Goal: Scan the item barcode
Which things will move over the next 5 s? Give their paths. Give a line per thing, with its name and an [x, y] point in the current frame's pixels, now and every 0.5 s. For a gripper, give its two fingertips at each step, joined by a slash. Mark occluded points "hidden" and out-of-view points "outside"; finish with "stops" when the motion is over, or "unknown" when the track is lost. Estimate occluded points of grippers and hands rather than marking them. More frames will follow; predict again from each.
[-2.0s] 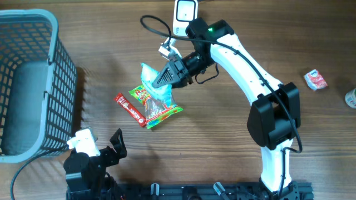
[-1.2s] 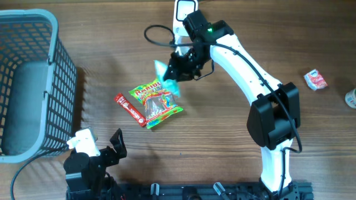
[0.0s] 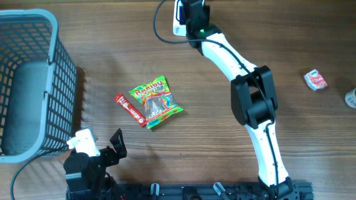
green Haribo candy bag: [156, 102] [156, 102] [156, 102] [156, 102] [156, 102] [157, 102] [161, 101] [169, 97] [179, 92] [210, 64] [207, 25]
robot's right gripper: [190, 4]/[196, 4] [276, 17]/[281, 18] [340, 53]/[351, 63] [270, 9]/[297, 20] [155, 84]/[179, 72] [142, 104]/[164, 92] [160, 102]/[161, 102] [171, 92]/[172, 92] [175, 96]/[176, 96] [225, 68]/[227, 68] [207, 2]/[207, 2]

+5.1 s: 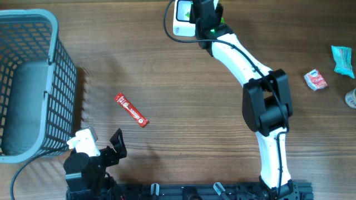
green Haribo candy bag: [205, 17] [205, 12] [221, 16] [264, 31] [307, 46] [324, 52] stops
red Nescafe stick sachet: [131, 110] [131, 110] [131, 110] [131, 110] [131, 110] [131, 110] [131, 110] [131, 110] [131, 110] [131, 110] [148, 105]
robot's left gripper: [92, 139]/[119, 131] [92, 139]/[119, 131] [92, 139]/[119, 131] [92, 139]/[119, 131] [92, 139]/[119, 131] [92, 139]/[119, 131] [94, 145]/[121, 137] [94, 148]/[120, 140] [79, 118]/[109, 112] [40, 107]/[77, 99] [54, 109]/[88, 100]
robot's right gripper: [205, 2]/[205, 2] [188, 0]/[189, 0] outside [312, 34]/[313, 34] [304, 17]/[329, 31] [170, 66]/[189, 55] [158, 82]/[177, 71] [162, 88]/[182, 78] [159, 89]/[180, 80] [127, 116]/[143, 97] [137, 107]/[138, 107]

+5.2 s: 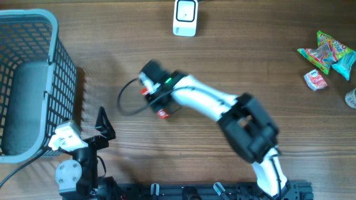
red Nescafe stick sachet: [154, 103] [199, 92] [210, 92] [205, 84] [200, 67] [195, 38] [197, 23] [208, 33] [274, 45] [288, 60] [288, 63]
robot's left gripper: [69, 117]/[100, 108] [85, 138]/[113, 129] [94, 135]/[121, 129] [82, 119]/[109, 111] [83, 115]/[112, 109] stops
robot's right gripper: [155, 103]/[155, 103] [195, 91]/[195, 91] [205, 93]/[206, 93] [202, 82]/[202, 82] [197, 67]/[197, 67] [193, 42]/[193, 42] [187, 14]/[187, 14] [194, 36]/[195, 36] [288, 38]/[288, 38] [293, 50]/[316, 59] [302, 40]/[334, 51]

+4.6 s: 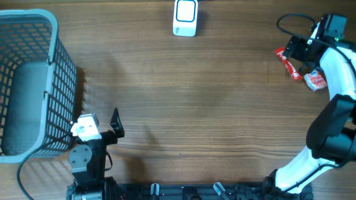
robot's left gripper: [86, 114]/[114, 110] [86, 114]/[114, 110] [86, 114]/[114, 110] [86, 114]/[114, 110] [86, 114]/[114, 110] [86, 114]/[114, 110] [86, 114]/[114, 110] [86, 114]/[114, 110] [88, 110]/[118, 107] stops
robot's right gripper: [287, 49]/[312, 60] [312, 58]/[347, 67] [297, 139]/outside [271, 127]/[324, 110] [262, 105]/[303, 94] [259, 101]/[295, 93] [252, 105]/[284, 99] stops

